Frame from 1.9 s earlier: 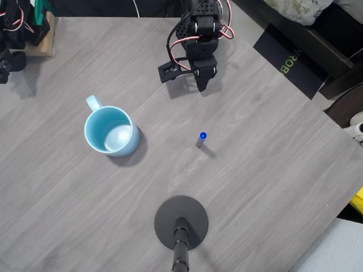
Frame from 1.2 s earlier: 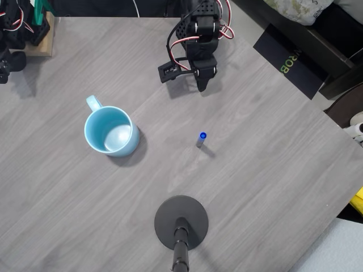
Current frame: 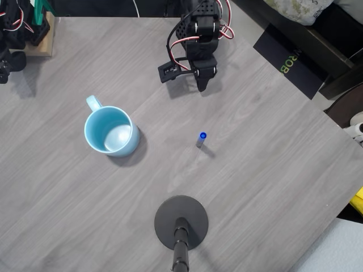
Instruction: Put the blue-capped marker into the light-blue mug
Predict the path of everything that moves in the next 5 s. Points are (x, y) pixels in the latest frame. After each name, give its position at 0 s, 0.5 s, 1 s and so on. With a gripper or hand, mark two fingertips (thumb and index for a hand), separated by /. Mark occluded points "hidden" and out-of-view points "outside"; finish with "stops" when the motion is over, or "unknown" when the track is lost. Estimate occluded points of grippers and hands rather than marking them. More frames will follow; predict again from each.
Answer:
human hand: outside outside outside outside outside (13, 79)/(11, 74) (16, 76)/(10, 59) (8, 76)/(13, 57) outside outside outside
gripper: (200, 91)/(200, 91) (200, 91)/(200, 91) (200, 91)/(200, 91) (200, 91)/(200, 91) (200, 91)/(200, 91) (200, 91)/(200, 91) (200, 91)/(200, 91) (193, 91)/(193, 91) (184, 97)/(185, 98) (176, 97)/(192, 100) (187, 122)/(214, 124)

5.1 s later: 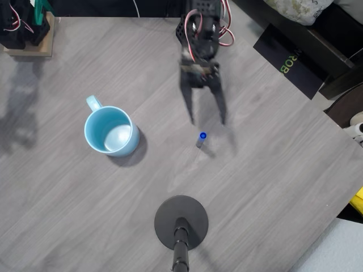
blue-capped marker: (201, 140) (201, 140) (201, 140) (201, 140) (201, 140) (205, 138) (192, 134) (186, 132) (185, 131) (187, 131) (188, 131)
gripper: (193, 126)/(219, 127) (204, 131)/(228, 131) (196, 128)/(219, 129) (191, 138)/(213, 139) (192, 141)/(214, 142) (199, 148)/(221, 148) (191, 147)/(191, 147) (181, 153)/(182, 153) (177, 158)/(186, 159) (182, 163)/(192, 164) (183, 162)/(193, 163)

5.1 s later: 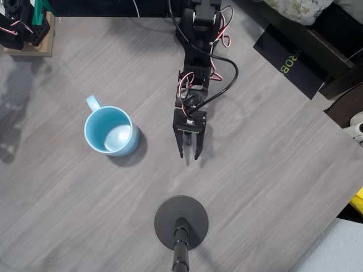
blue-capped marker: (188, 131) (187, 139) (193, 155) (207, 178) (228, 171) (228, 170) (228, 168) (227, 150) (226, 127) (226, 104) (208, 113)
human hand: outside outside outside outside (6, 142)/(8, 133) (17, 145)/(23, 129) (28, 149)/(38, 125) outside outside outside outside
gripper: (183, 160)/(194, 161) (184, 163)/(195, 165) (186, 162)/(197, 163) (188, 156)/(196, 158) (206, 151)/(218, 155) (222, 147)/(234, 150) (227, 146)/(234, 147) (228, 146)/(233, 147) (234, 137)/(239, 138) (220, 119)/(225, 120) (204, 119)/(210, 120)

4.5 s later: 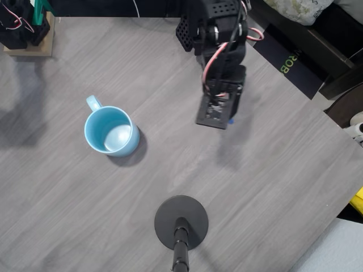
blue-capped marker: (226, 104) (208, 113) (188, 113) (172, 117) (175, 131) (190, 125) (194, 123) stops
gripper: (220, 119)/(225, 120) (204, 119)/(210, 120) (171, 105)/(177, 106) (162, 103)/(163, 103) (160, 109)/(161, 110) (198, 105)/(207, 107) (194, 111)/(202, 112) (185, 118)/(193, 120) (187, 120)/(195, 122) (190, 123)/(198, 124) (190, 124)/(194, 125)

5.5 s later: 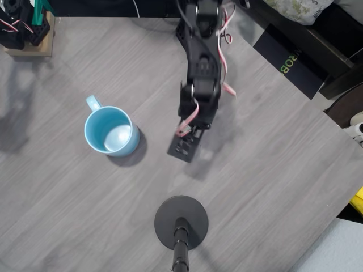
blue-capped marker: (197, 122) (183, 127) (163, 136) (147, 146) (140, 159) (140, 158) (130, 144) (109, 134) stops
human hand: outside outside outside outside outside outside outside outside outside (2, 99)/(5, 89) (14, 94)/(18, 84)
gripper: (193, 128)/(197, 130) (182, 128)/(185, 132) (167, 144)/(166, 147) (147, 149)/(144, 151) (140, 163)/(136, 164) (141, 161)/(138, 161) (131, 148)/(127, 148) (129, 146)/(106, 143) (178, 143)/(178, 143) (198, 124)/(198, 124) (198, 114)/(198, 114)

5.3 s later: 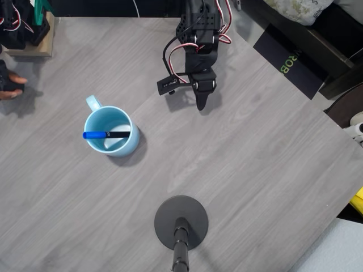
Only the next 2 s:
human hand: (21, 92)/(26, 81) (24, 84)/(27, 70) (24, 78)/(24, 58) outside outside
gripper: (199, 111)/(199, 111) (203, 104)/(203, 104) (202, 93)/(202, 93) stops

